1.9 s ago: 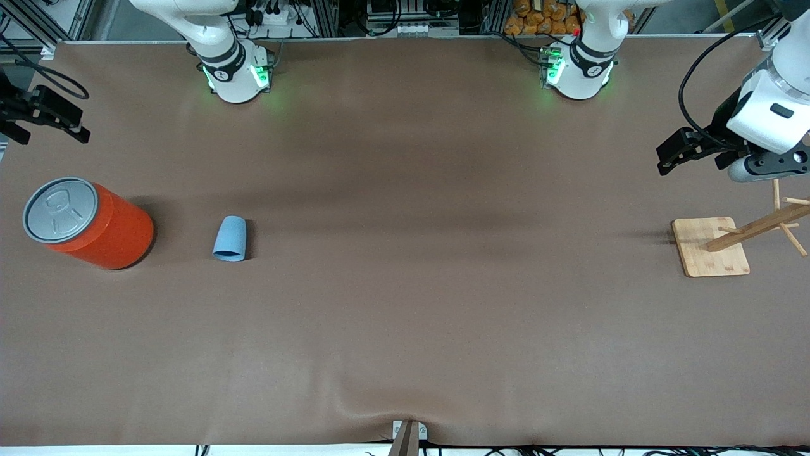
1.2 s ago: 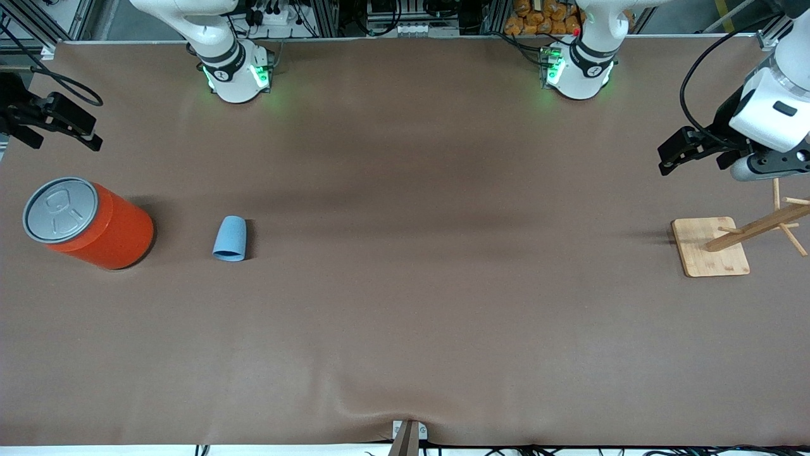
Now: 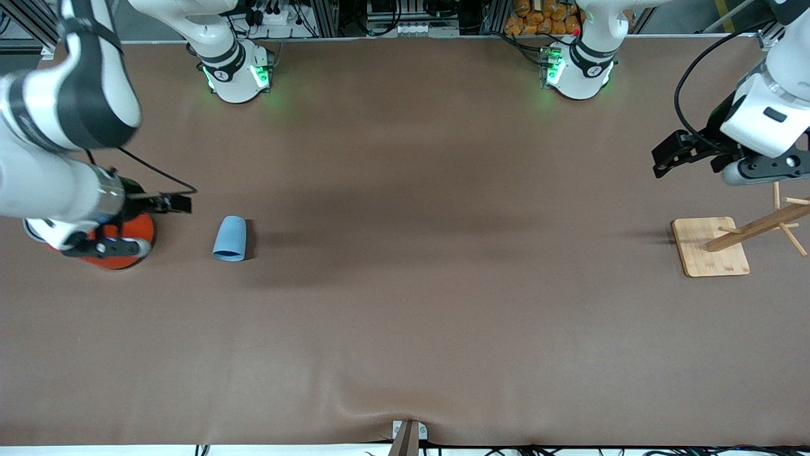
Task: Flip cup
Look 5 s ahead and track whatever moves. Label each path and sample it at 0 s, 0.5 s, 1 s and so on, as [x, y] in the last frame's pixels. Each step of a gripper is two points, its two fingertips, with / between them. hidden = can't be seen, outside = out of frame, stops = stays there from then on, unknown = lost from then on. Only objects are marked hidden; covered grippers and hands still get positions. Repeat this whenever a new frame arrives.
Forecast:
blue cup: [230, 238] [230, 238] [230, 238] [232, 240] [254, 244] [322, 244] [407, 238] [436, 223] stops
robot's left gripper: [657, 174]/[709, 169] [639, 184]/[690, 181] [609, 204]/[658, 204] [586, 217]/[633, 219] [563, 236]/[608, 240] [514, 245]/[547, 244] [498, 250]/[527, 246] [498, 253]/[522, 252] [506, 252]/[524, 253] [497, 245]/[508, 246] [491, 237]/[501, 238]
robot's right gripper: [146, 209]/[189, 209] [186, 231]/[222, 231] [207, 236]/[239, 234] [220, 243]/[246, 241] [219, 247]/[247, 243] [303, 253]/[331, 236] [402, 254]/[415, 227] [441, 236]/[445, 212] [441, 233]/[443, 210] stops

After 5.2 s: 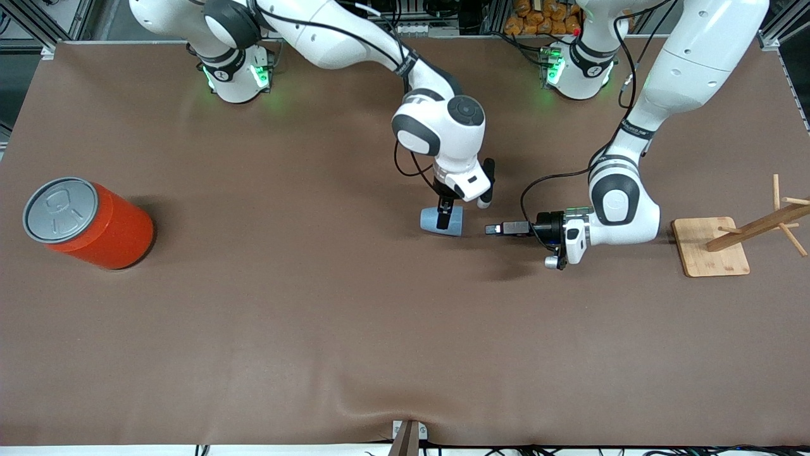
blue cup: [442, 220] [442, 220] [442, 220] [442, 221] [447, 227] [492, 243] [549, 251] [584, 253] stops
robot's left gripper: [485, 230]/[495, 232] [478, 220]/[487, 221] [453, 211]/[462, 212] [448, 209]/[455, 211] [451, 224]/[452, 224] [498, 245]/[499, 245] [550, 248]/[552, 248] [583, 251]/[586, 251] [576, 250]/[582, 249] [575, 260]/[605, 257] [623, 256]/[668, 256]
robot's right gripper: [440, 227]/[444, 199] [420, 220]/[431, 189] [280, 266]/[315, 234] [118, 256]/[168, 232] [56, 206]/[110, 198] [81, 181]/[132, 178] [55, 178]/[107, 177] [43, 171]/[96, 171] [39, 169]/[92, 169] stops

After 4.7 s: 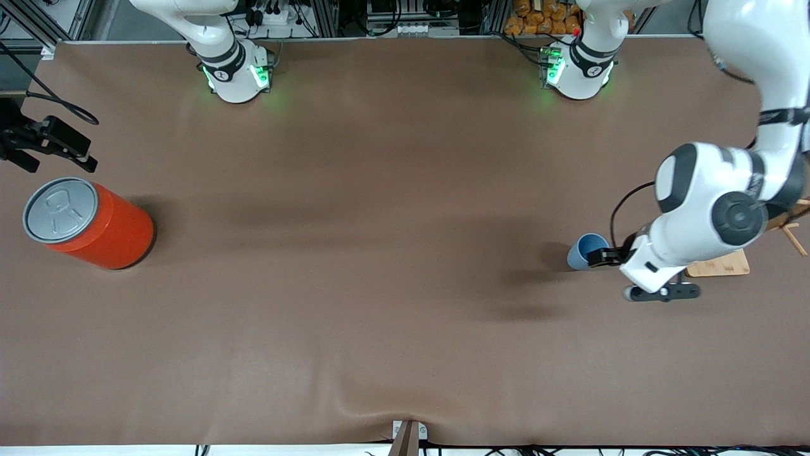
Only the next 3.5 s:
robot's left gripper: [593, 263]/[632, 261] [638, 236]/[688, 237] [645, 210]/[697, 210] [652, 204]/[706, 204] [664, 195]/[719, 194] [682, 170]/[737, 167] [681, 152]/[738, 156] [676, 149]/[731, 154]

